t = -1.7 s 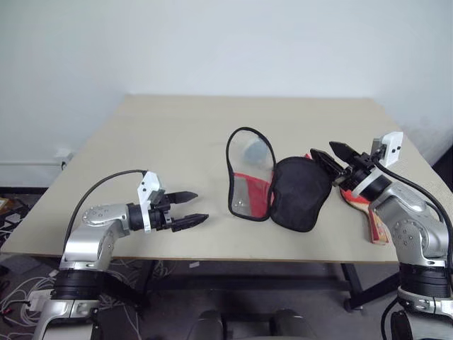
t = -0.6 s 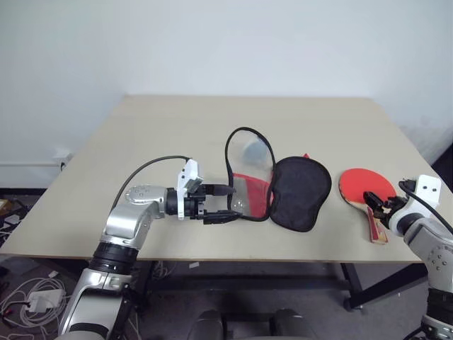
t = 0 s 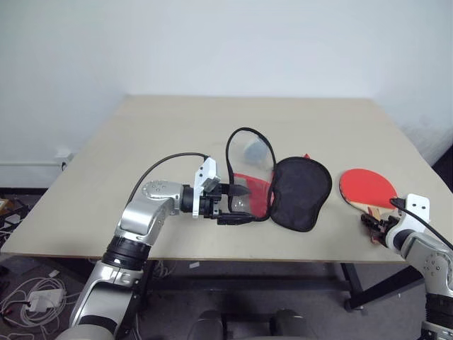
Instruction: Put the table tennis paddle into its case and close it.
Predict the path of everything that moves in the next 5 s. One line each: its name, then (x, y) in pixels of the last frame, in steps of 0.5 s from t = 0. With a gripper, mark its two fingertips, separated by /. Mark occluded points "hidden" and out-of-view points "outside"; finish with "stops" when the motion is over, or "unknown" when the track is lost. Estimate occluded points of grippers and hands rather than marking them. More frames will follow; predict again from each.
red table tennis paddle: (369, 198) (355, 162) (341, 147) (327, 162) (313, 178) (308, 181) stops
red and black paddle case: (276, 183) (273, 182) (273, 181) (277, 182) (281, 182) (280, 182) (279, 181) (288, 180) (304, 184) (307, 189) (309, 189)
left gripper: (250, 191)/(256, 218) (247, 192)/(254, 218) (246, 193)/(253, 219) (248, 194)/(254, 219) (249, 196)/(256, 220) (235, 182)/(244, 203) (209, 159)/(225, 174) (240, 164)/(252, 174) (289, 176)/(296, 181) (294, 188)/(300, 191) (301, 198)/(306, 202)
right gripper: (361, 216)/(370, 226) (348, 185)/(355, 194) (334, 171)/(341, 180) (321, 184)/(327, 191) (307, 198)/(314, 203) (310, 184)/(322, 192) (323, 157)/(342, 170) (337, 144)/(358, 160) (354, 141)/(373, 161) (353, 144)/(372, 164) (352, 147)/(372, 167)

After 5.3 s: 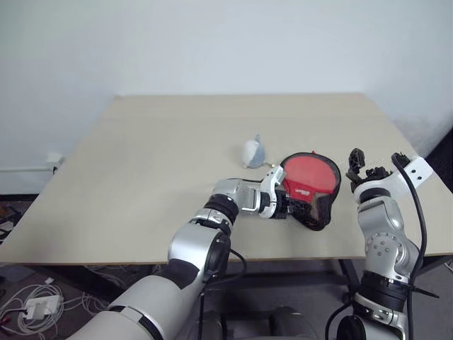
red table tennis paddle: (310, 182) (305, 190) (294, 213) (289, 224) (287, 223) (286, 223) stops
red and black paddle case: (311, 188) (304, 197) (293, 219) (288, 231) (284, 231) (281, 231) (280, 231) stops
blue and white plush keychain: (253, 153) (253, 157) (254, 168) (256, 173) stops
left gripper: (307, 205)/(312, 208) (292, 215)/(296, 218) (276, 244)/(281, 247) (266, 255)/(271, 258) (261, 249)/(265, 252) (256, 235)/(262, 238) (246, 209)/(257, 215) (265, 204)/(277, 222) (282, 213)/(293, 238) stops
right gripper: (356, 149)/(374, 169) (352, 150)/(371, 170) (346, 152)/(366, 170) (342, 153)/(362, 170) (339, 153)/(359, 170) (335, 152)/(356, 168) (324, 149)/(348, 160) (308, 143)/(332, 150) (291, 139)/(311, 149) (271, 150)/(286, 162) (253, 167)/(262, 175)

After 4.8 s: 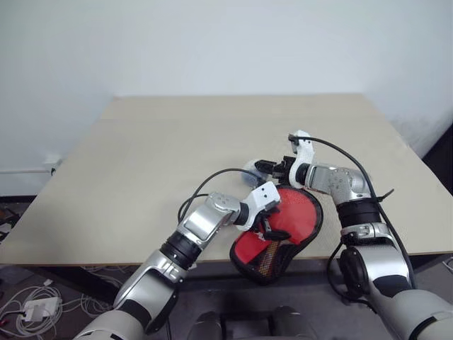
red table tennis paddle: (283, 223) (282, 223) (282, 223) (285, 224) (288, 226) (290, 228) (292, 230) (291, 234) (289, 235) stops
red and black paddle case: (277, 232) (277, 232) (276, 232) (279, 232) (282, 233) (283, 235) (284, 237) (282, 240) (279, 240) stops
blue and white plush keychain: (255, 173) (253, 174) (275, 159) (312, 184) (349, 209) (346, 238) (325, 266) (302, 290) (278, 292) (264, 303) (263, 317)
left gripper: (280, 211)/(291, 236) (278, 210)/(290, 234) (276, 208)/(287, 232) (279, 210)/(291, 233) (281, 211)/(294, 234) (283, 214)/(296, 237) (285, 217)/(298, 240) (285, 220)/(297, 244) (284, 221)/(294, 246) (281, 224)/(291, 249) (276, 229)/(286, 254)
right gripper: (255, 164)/(267, 174) (251, 171)/(256, 176) (271, 156)/(275, 162) (310, 183)/(314, 190) (350, 211)/(353, 217) (347, 243)/(347, 249) (330, 275)/(329, 280) (314, 297)/(313, 303) (289, 291)/(289, 300) (274, 294)/(277, 303) (272, 308)/(282, 322)

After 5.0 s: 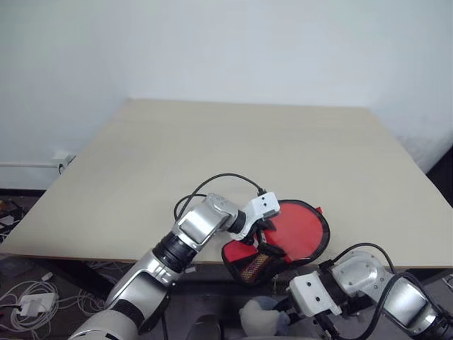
red table tennis paddle: (287, 235) (285, 235) (287, 236) (294, 237) (291, 235) (289, 234) (288, 232) (289, 232) (287, 220) (290, 197) (292, 175)
red and black paddle case: (277, 240) (276, 240) (277, 241) (285, 242) (283, 240) (282, 239) (281, 238) (282, 237) (282, 227) (286, 204) (288, 181)
blue and white plush keychain: (263, 317) (243, 314) (229, 276) (252, 271) (267, 279) (283, 286) (281, 285) (253, 282) (270, 288) (289, 277) (304, 244)
left gripper: (276, 229)/(286, 254) (273, 231)/(282, 256) (270, 227)/(280, 253) (281, 224)/(291, 249) (271, 218)/(281, 239) (260, 212)/(270, 229) (257, 209)/(267, 224) (258, 209)/(268, 225) (256, 211)/(266, 226) (255, 213)/(265, 228) (256, 216)/(266, 231)
right gripper: (272, 308)/(282, 322) (252, 302)/(260, 313) (242, 261)/(250, 275) (241, 236)/(246, 278) (270, 230)/(282, 251) (298, 224)/(319, 223) (313, 222)/(336, 216) (316, 222)/(340, 221) (319, 202)/(330, 199) (322, 173)/(326, 172) (318, 151)/(323, 153)

